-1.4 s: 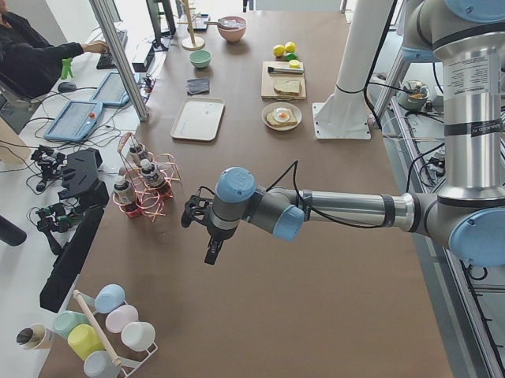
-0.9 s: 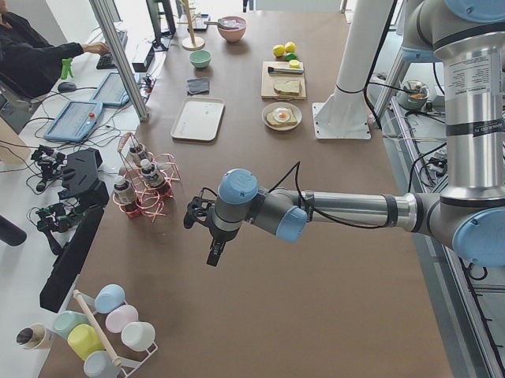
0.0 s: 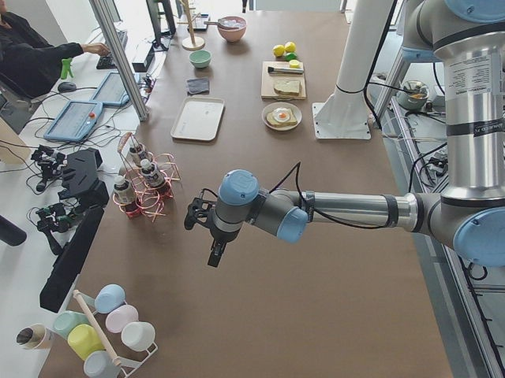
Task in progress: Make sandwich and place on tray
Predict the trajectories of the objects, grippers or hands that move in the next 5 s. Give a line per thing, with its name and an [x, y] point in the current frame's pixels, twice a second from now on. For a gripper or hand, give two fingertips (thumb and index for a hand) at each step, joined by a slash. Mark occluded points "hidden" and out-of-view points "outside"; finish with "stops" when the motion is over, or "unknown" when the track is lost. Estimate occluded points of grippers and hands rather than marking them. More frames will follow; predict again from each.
robot's left gripper: [213, 262]/[222, 236] [213, 262]/[222, 236] [213, 262]/[222, 236] [212, 261]/[221, 235] [213, 261]/[222, 236] [214, 261]/[223, 236] [214, 261]/[223, 235] [214, 261]/[223, 236] [214, 261]/[223, 235] [211, 229]/[217, 205] [218, 186]/[220, 165]
robot's right gripper: [245, 13]/[245, 7] [245, 13]/[245, 7] [245, 14]/[245, 7] [246, 14]/[245, 8] [246, 14]/[245, 8] [245, 14]/[244, 7] [245, 14]/[244, 7] [245, 14]/[244, 8] [244, 13]/[243, 7] [240, 18]/[239, 12] [242, 30]/[242, 25]

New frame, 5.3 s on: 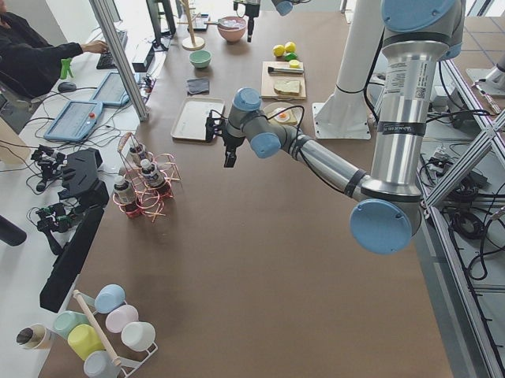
plain bread slice: [287, 87] [287, 87] [287, 87] [287, 87] [287, 87] [286, 86] [285, 84] [284, 87] [281, 97] [280, 103] [280, 106]
robot's left gripper: [225, 168]/[226, 148] [233, 160]/[233, 142] [233, 159]/[233, 141] [233, 160]/[232, 141] [233, 160]/[232, 141] [233, 160]/[232, 142] [233, 160]/[232, 142] [232, 161]/[232, 143] stops
robot's right gripper: [250, 42]/[250, 38] [263, 65]/[264, 60] [276, 78]/[276, 73] [284, 82]/[283, 76] [286, 85]/[286, 79] [286, 85]/[286, 82] [285, 81]/[285, 80] [284, 79]/[284, 79] [279, 93]/[279, 93] [276, 101]/[276, 100] [278, 104]/[277, 104]

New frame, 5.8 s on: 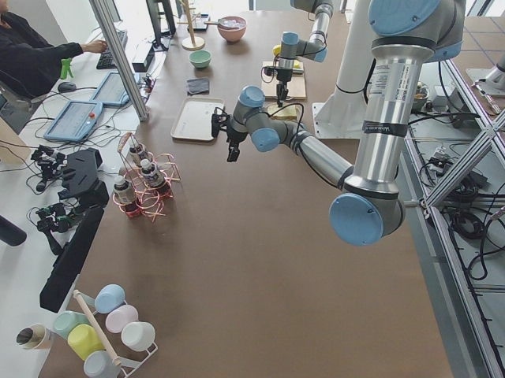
plain bread slice: [282, 112] [282, 112] [282, 112] [282, 112] [282, 112] [282, 112] [281, 112] [281, 112] [272, 104] [260, 94] [231, 94]
round white plate: [282, 117] [282, 117] [282, 117] [282, 117] [282, 117] [281, 117] [281, 117] [280, 117] [271, 109] [260, 99] [231, 99]
bread slice with fried egg: [282, 117] [282, 117] [282, 117] [282, 117] [282, 117] [282, 117] [281, 117] [281, 117] [272, 110] [260, 100] [231, 100]
person's hand: [102, 43]/[109, 46] [102, 43]/[109, 46] outside outside outside outside outside [9, 7]/[2, 1] [47, 22]/[46, 20] [96, 42]/[103, 44] [104, 47]/[112, 52]
robot's left gripper: [229, 161]/[229, 143] [229, 158]/[229, 140] [239, 143]/[237, 125] [261, 135]/[258, 119] [282, 131]/[280, 118] [287, 135]/[286, 124] [286, 134]/[285, 128] [284, 132]/[284, 131] [278, 121]/[278, 121] [268, 113]/[268, 112] [244, 114]/[244, 113]
robot's right gripper: [280, 108]/[279, 107] [275, 102]/[272, 98] [256, 81]/[256, 78] [243, 61]/[245, 59] [238, 53]/[241, 52] stops

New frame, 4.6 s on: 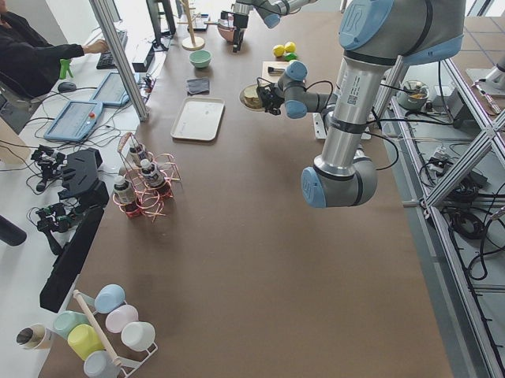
plain bread slice: [259, 93] [227, 94] [203, 99] [193, 104] [195, 109] [196, 113] stops
round white plate: [259, 98] [227, 99] [204, 103] [194, 109] [195, 113] [196, 118] stops
bread slice with fried egg: [259, 98] [227, 100] [204, 104] [194, 110] [195, 114] [196, 119] stops
person's hand: [103, 44]/[110, 47] [104, 48]/[112, 52] [105, 51]/[114, 57] stops
robot's left gripper: [266, 112]/[266, 112] [241, 114]/[240, 113] [212, 116]/[212, 116] [206, 122]/[206, 122] [208, 125]/[208, 125] [209, 128]/[207, 126] [209, 130]/[204, 122] [215, 130]/[207, 118] [228, 125]/[220, 109] [229, 134]/[225, 118] [209, 154]/[211, 138]
robot's right gripper: [236, 53]/[239, 51] [236, 54]/[239, 52] [236, 55]/[239, 52] [235, 55]/[239, 53] [235, 57]/[238, 54] [234, 58]/[238, 55] [234, 58]/[238, 55] [234, 58]/[237, 55] [234, 57]/[237, 54] [230, 49]/[234, 44] [231, 30]/[231, 20]

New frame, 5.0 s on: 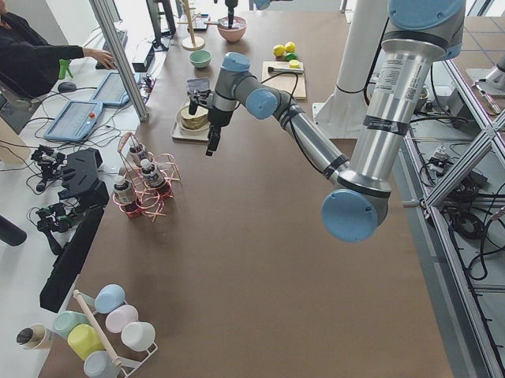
person's hand: [106, 53]/[115, 60] [106, 53]/[115, 60] [106, 53]/[115, 60] [105, 51]/[114, 58] [102, 43]/[110, 46] [100, 39]/[108, 42] stops
robot's left gripper: [208, 157]/[210, 141] [195, 200]/[203, 179] [203, 241]/[211, 214] [206, 264]/[214, 237] stops
robot's right gripper: [231, 28]/[231, 18] [241, 9]/[240, 1] [251, 8]/[250, 1] stops

